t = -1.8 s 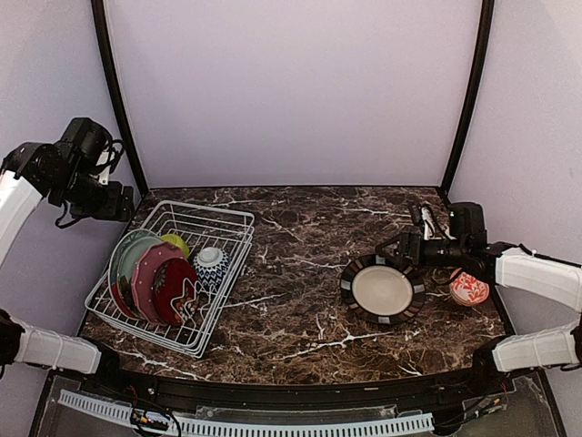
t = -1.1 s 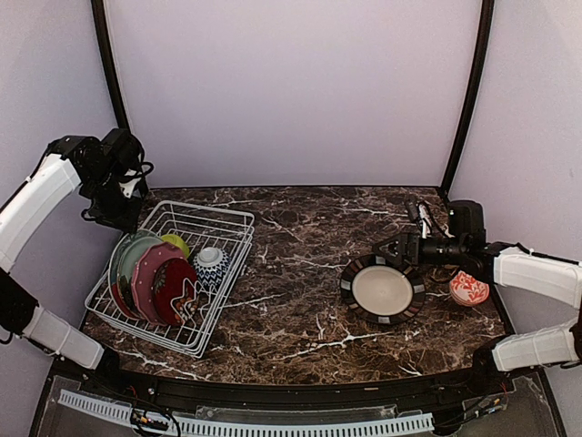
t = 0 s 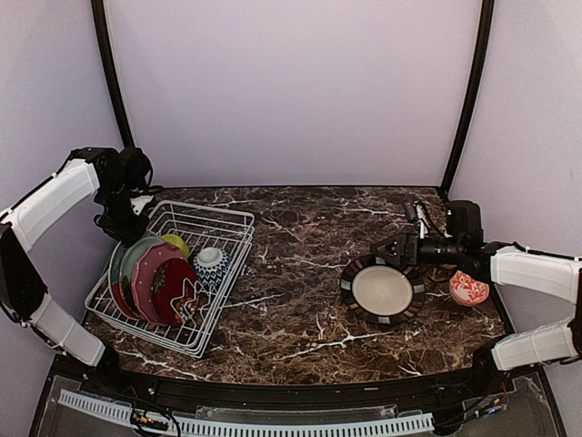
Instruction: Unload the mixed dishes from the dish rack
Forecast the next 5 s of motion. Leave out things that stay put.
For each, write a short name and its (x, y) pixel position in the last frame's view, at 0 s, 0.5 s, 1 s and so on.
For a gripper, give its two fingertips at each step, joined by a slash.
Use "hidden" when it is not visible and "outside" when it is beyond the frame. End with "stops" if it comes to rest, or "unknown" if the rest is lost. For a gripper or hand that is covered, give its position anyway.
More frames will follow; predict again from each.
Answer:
red and teal floral plate: (135, 275) (136, 275) (135, 265) (133, 256) (125, 255) (108, 224) (120, 192) (175, 196) (249, 229) (285, 249) (321, 255)
mint green flower plate: (145, 277) (145, 277) (144, 268) (144, 259) (144, 267) stops
pink polka dot plate: (159, 283) (159, 283) (160, 274) (160, 265) (159, 272) stops
small dark red floral plate: (176, 291) (176, 291) (175, 283) (175, 274) (176, 280) stops
white wire dish rack: (173, 278) (173, 278) (171, 270) (168, 263) (170, 268) stops
blue and white patterned bowl: (211, 266) (211, 266) (209, 258) (208, 249) stops
lime green bowl: (171, 250) (171, 250) (168, 245) (164, 239) (167, 246) (167, 246) (167, 246) hidden (167, 246) stops
robot's left gripper: (130, 245)/(134, 247) (132, 245)/(134, 246) (129, 238)/(132, 240) (124, 224)/(126, 225) (114, 226)/(117, 227) (95, 197)/(98, 198) (86, 168)/(89, 168) (151, 175)/(153, 175) (230, 218)/(232, 218) (255, 229)/(257, 228) (246, 209)/(261, 206)
robot's right gripper: (371, 249)/(386, 249) (367, 252)/(382, 253) (363, 238)/(377, 239) (359, 231)/(373, 234) (356, 231)/(370, 235) (353, 231)/(368, 235) (348, 231)/(362, 235) (337, 233)/(350, 240) (311, 237)/(318, 245) (313, 241)/(314, 242) (350, 251)/(350, 252)

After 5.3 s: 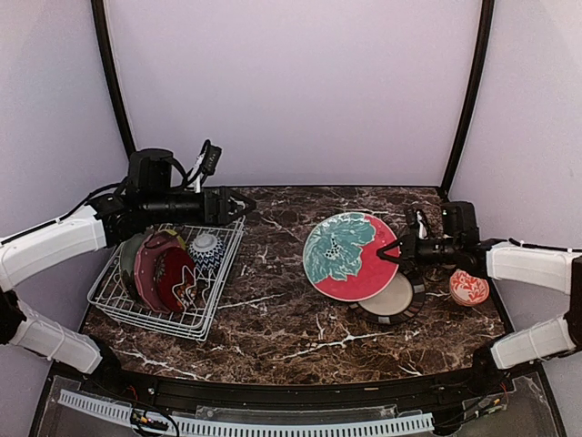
red and teal floral plate: (352, 257) (380, 281) (382, 282) (388, 286) (389, 287) (388, 288) stops
robot's left gripper: (237, 206)/(255, 205) (233, 206)/(253, 206) (233, 208)/(253, 208) (233, 209)/(254, 209) (226, 204)/(249, 206) (196, 206)/(226, 210) (118, 212)/(151, 215) (109, 233)/(133, 237) (129, 245)/(141, 247) (134, 246)/(137, 247) (130, 242)/(133, 243)
robot's right gripper: (379, 252)/(380, 254) (406, 277)/(408, 278) (407, 279)/(410, 283) (405, 277)/(419, 290) (404, 272)/(425, 288) (404, 274)/(431, 284) (402, 264)/(430, 272) (394, 256)/(420, 262) stops

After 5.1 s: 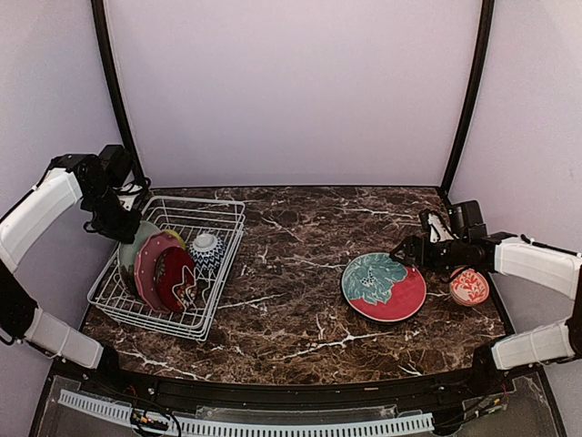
mint green flower plate: (142, 259) (140, 242) (122, 226) (152, 211) (244, 228) (293, 257) (311, 264) (325, 264) (372, 266) (385, 281) (386, 285)
robot's left gripper: (130, 240)/(133, 240) (125, 219)/(128, 220) (107, 201)/(110, 202) (103, 160)/(106, 160) (209, 211)/(211, 211) (273, 248)/(275, 247) (281, 249)/(282, 248) (275, 236)/(293, 232) (253, 217)/(275, 214) stops
robot's right gripper: (391, 255)/(415, 261) (390, 254)/(414, 261) (390, 254)/(414, 261) (389, 251)/(413, 258) (372, 242)/(388, 252) (337, 253)/(344, 263) (337, 251)/(338, 254) (346, 256)/(346, 258) (405, 257)/(406, 258) (411, 275)/(412, 277) (408, 277)/(414, 282)

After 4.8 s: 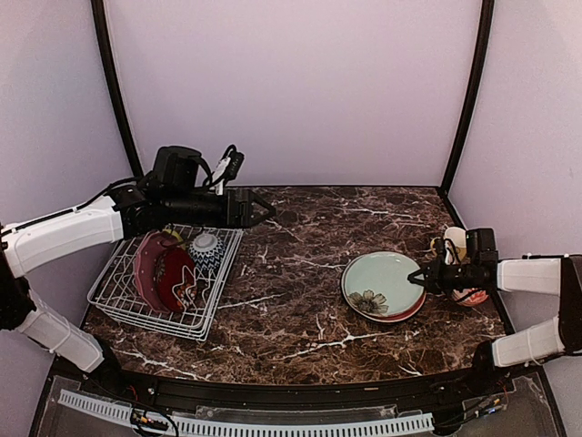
pink polka dot plate: (159, 272) (159, 272) (159, 272) (159, 272) (159, 272) (159, 272) (161, 272) (159, 271) (155, 263) (135, 230) (154, 205)
robot's left gripper: (252, 214)/(275, 213) (250, 215)/(274, 215) (238, 213)/(265, 218) (160, 205)/(192, 212) (124, 230)/(148, 237) (139, 244)/(155, 250) (149, 250)/(157, 253) (147, 248)/(154, 251) (142, 239)/(149, 241) (124, 210)/(131, 212) (126, 183)/(133, 184)
robot's right gripper: (409, 277)/(411, 279) (408, 274)/(419, 284) (405, 270)/(425, 282) (407, 266)/(432, 277) (408, 260)/(433, 270) (407, 260)/(432, 269) (405, 260)/(429, 270) (404, 260)/(427, 270) stops

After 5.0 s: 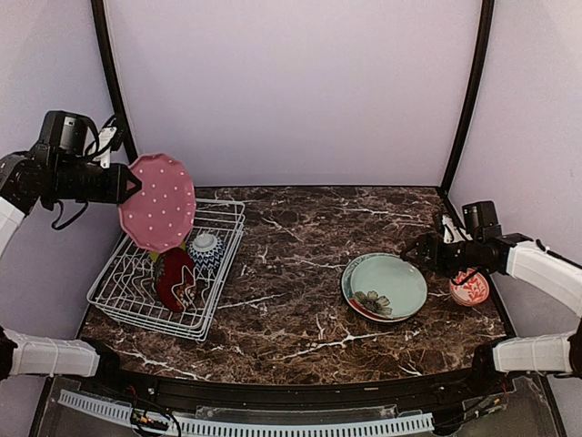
pink polka dot plate: (156, 202) (239, 232) (294, 270) (303, 265) (305, 266) (360, 257) (390, 273) (391, 278) (388, 279) (390, 283) (392, 285)
robot's left gripper: (135, 185)/(142, 185) (227, 226)/(231, 224) (274, 253)/(278, 252) (282, 249)/(285, 247) (277, 245)/(288, 241) (268, 233)/(284, 230) (268, 231)/(285, 229) (268, 233)/(284, 231) (268, 233)/(284, 231) (267, 236)/(284, 234) (261, 239)/(280, 239)
robot's right gripper: (401, 255)/(425, 265) (369, 231)/(384, 242) (328, 253)/(334, 259) (325, 250)/(328, 254) (330, 251)/(332, 254) (388, 248)/(391, 252) (417, 267)/(421, 271) (415, 272)/(419, 276) (412, 272)/(416, 276) (409, 276)/(422, 286) (409, 272)/(431, 284)

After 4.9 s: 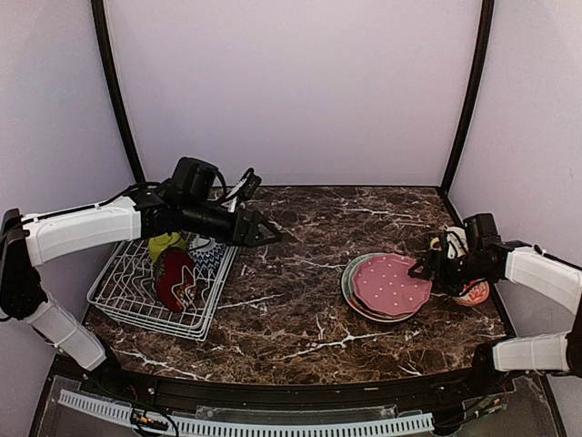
small dark red floral plate: (176, 280) (176, 280) (176, 280) (176, 280) (176, 278) (170, 266) (169, 224) (219, 210) (293, 264) (311, 271) (315, 272)
robot's left gripper: (263, 239)/(281, 239) (223, 224)/(247, 227) (144, 229)/(176, 235) (155, 259)/(168, 263) (165, 264)/(169, 265) (158, 253)/(162, 254) (143, 204)/(148, 204) (201, 203)/(203, 202) (275, 257)/(276, 255) (296, 265)/(298, 263) (297, 264)/(299, 263)
robot's right gripper: (409, 272)/(430, 285) (408, 273)/(426, 282) (407, 263)/(431, 274) (408, 259)/(432, 270) (406, 257)/(430, 267) (405, 258)/(428, 268) (405, 257)/(431, 266) (403, 255)/(428, 266) (371, 244)/(386, 257) (333, 267)/(341, 275) (334, 267)/(335, 268)

